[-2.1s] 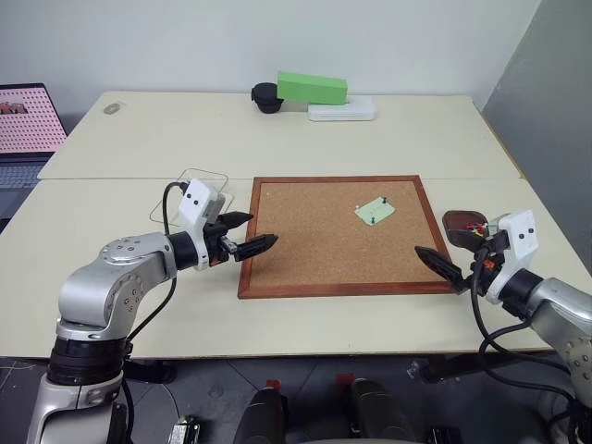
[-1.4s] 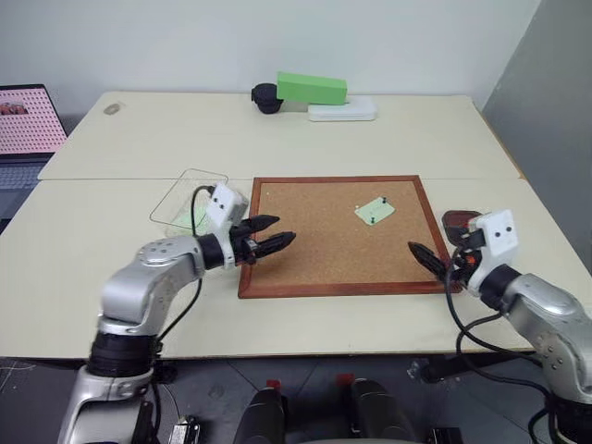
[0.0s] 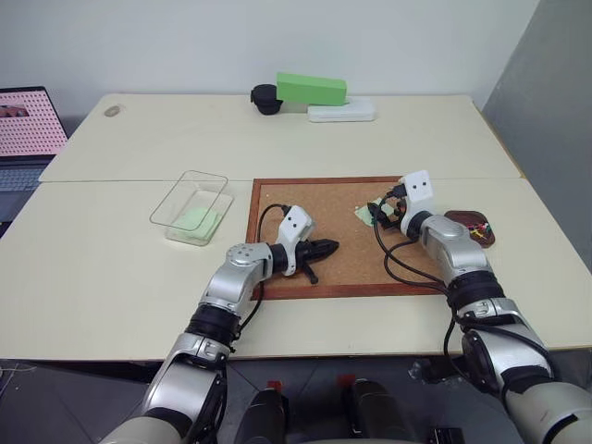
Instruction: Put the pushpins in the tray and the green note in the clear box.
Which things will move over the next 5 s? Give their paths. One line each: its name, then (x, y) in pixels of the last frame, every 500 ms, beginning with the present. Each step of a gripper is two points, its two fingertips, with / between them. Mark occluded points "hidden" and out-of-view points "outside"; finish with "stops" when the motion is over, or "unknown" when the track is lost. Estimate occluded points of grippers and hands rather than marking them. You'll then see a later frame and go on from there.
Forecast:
dark green pushpin: (384, 201) (382, 201) (381, 199) (381, 194) hidden hidden hidden hidden (457, 228) stops
right gripper: (367, 203)/(389, 197) (375, 200)/(385, 198) (377, 198)/(383, 197) (380, 190)/(384, 188) (408, 191)/(412, 189) (457, 215)/(461, 213) (453, 227)/(458, 224) (441, 224)/(475, 212) (364, 228)/(393, 213) (344, 222)/(372, 208) (352, 218)/(364, 211)

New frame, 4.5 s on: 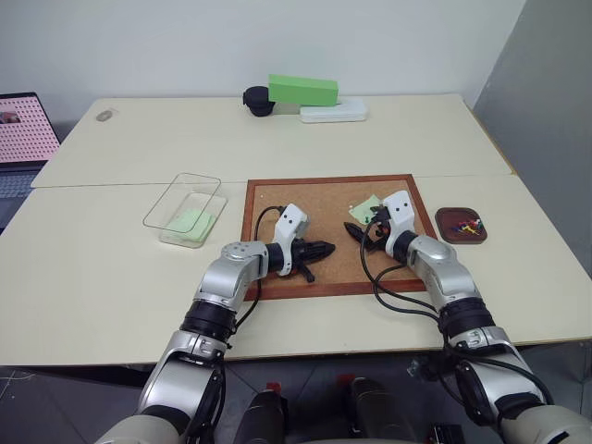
dark green pushpin: (366, 219) (366, 219) (363, 213) (359, 194) hidden hidden (452, 214) hidden hidden hidden (453, 214)
left gripper: (333, 244)/(335, 247) (332, 244)/(335, 247) (333, 245)/(335, 247) (335, 246)/(337, 249) (337, 247)/(339, 250) (337, 247)/(339, 250) (337, 248)/(339, 251) (340, 238)/(343, 242) (346, 198)/(355, 209) (331, 204)/(349, 223) (319, 230)/(327, 240)
right gripper: (344, 222)/(372, 208) (352, 218)/(364, 211) (358, 210)/(361, 207) (368, 192)/(371, 189) (430, 197)/(433, 195) (446, 218)/(452, 214) (432, 219)/(453, 209) (387, 217)/(418, 202) (368, 229)/(396, 212) (365, 221)/(395, 204) (351, 211)/(380, 198)

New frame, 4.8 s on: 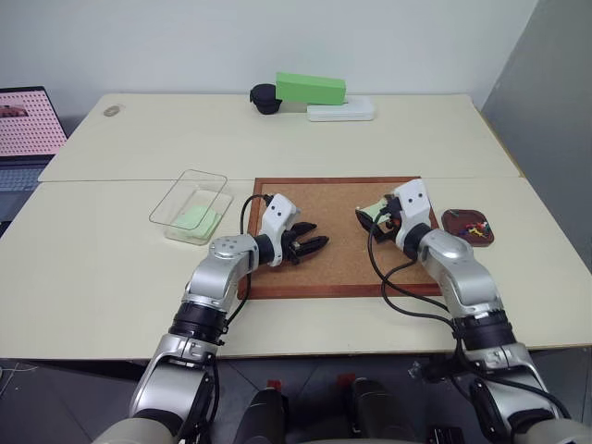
light green paper note: (375, 214) (375, 214) (375, 214) hidden hidden (383, 228) (371, 202) (358, 189) (343, 198) (346, 203) (344, 205)
left gripper: (316, 226)/(328, 239) (322, 236)/(326, 241) (324, 238)/(326, 241) (323, 238)/(326, 241) (324, 238)/(326, 241) (324, 239)/(327, 241) (338, 212)/(343, 215) (339, 197)/(357, 203) (339, 189)/(363, 193) (347, 191)/(352, 193) (344, 195)/(349, 197)
right gripper: (355, 210)/(385, 196) (345, 213)/(372, 200) (341, 210)/(364, 200) (348, 206)/(355, 202) (350, 191)/(354, 189) (368, 200)/(371, 197) (371, 177)/(374, 173) (365, 162)/(369, 158) (350, 169)/(353, 166) (352, 175)/(355, 171) (366, 175)/(370, 171)

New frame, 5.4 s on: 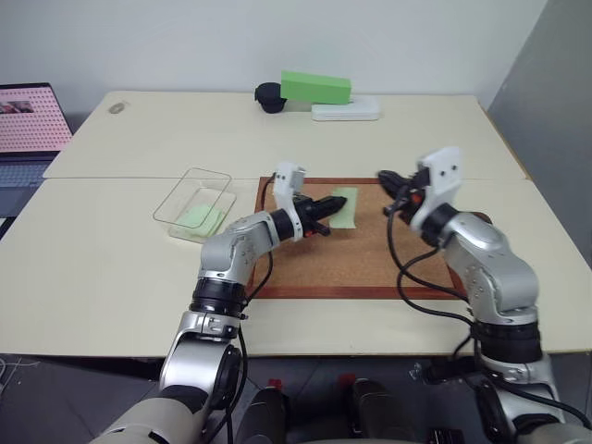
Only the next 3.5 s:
light green paper note: (343, 207) (369, 221) (379, 227) (378, 226) (373, 221) (367, 216) hidden hidden
left gripper: (342, 197)/(347, 200) (374, 211)/(378, 213) (387, 217)/(390, 220) (385, 216)/(389, 219) (379, 212)/(383, 215) (373, 207)/(376, 210) (214, 170)/(219, 171) (163, 174)/(197, 172)
right gripper: (377, 175)/(381, 171) (447, 199)/(451, 197) (466, 209)/(473, 208) (455, 204)/(482, 202) (445, 198)/(478, 193) (435, 192)/(475, 184) (352, 225)/(378, 194) (334, 230)/(358, 194)

